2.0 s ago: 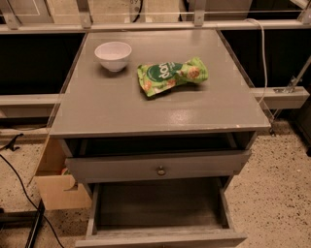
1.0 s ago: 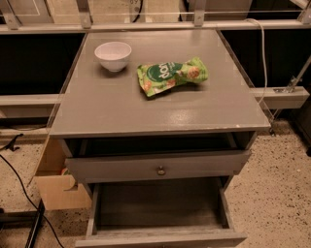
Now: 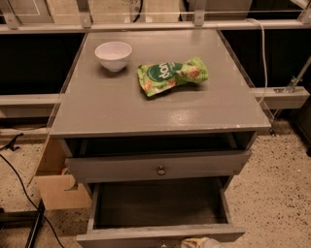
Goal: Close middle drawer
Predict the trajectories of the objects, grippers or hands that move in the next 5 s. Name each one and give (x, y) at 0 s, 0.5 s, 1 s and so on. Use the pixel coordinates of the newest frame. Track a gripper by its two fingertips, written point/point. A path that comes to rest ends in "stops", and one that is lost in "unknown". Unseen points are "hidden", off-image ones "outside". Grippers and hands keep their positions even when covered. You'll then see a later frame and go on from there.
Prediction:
gray wooden drawer with knob: (160, 211) (160, 208) (159, 204) (159, 199) (159, 195) (158, 191) (158, 189) (158, 187) stops
robot gripper with yellow fingers: (183, 242)/(182, 245) (181, 236)/(180, 240) (178, 231)/(177, 234) (175, 224)/(174, 227) (173, 217)/(172, 221) (171, 211)/(170, 215) (169, 206)/(168, 209) (167, 202)/(166, 205) (167, 203)/(167, 206) (169, 206)/(169, 209) (172, 212)/(172, 216)

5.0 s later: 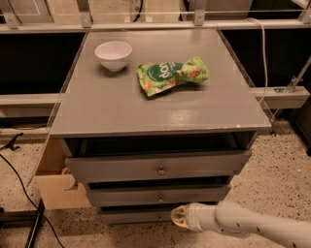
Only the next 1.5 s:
robot gripper with yellow fingers: (172, 212)/(172, 216) (181, 220)/(181, 223) (184, 222)/(183, 226) (184, 215)/(183, 236)

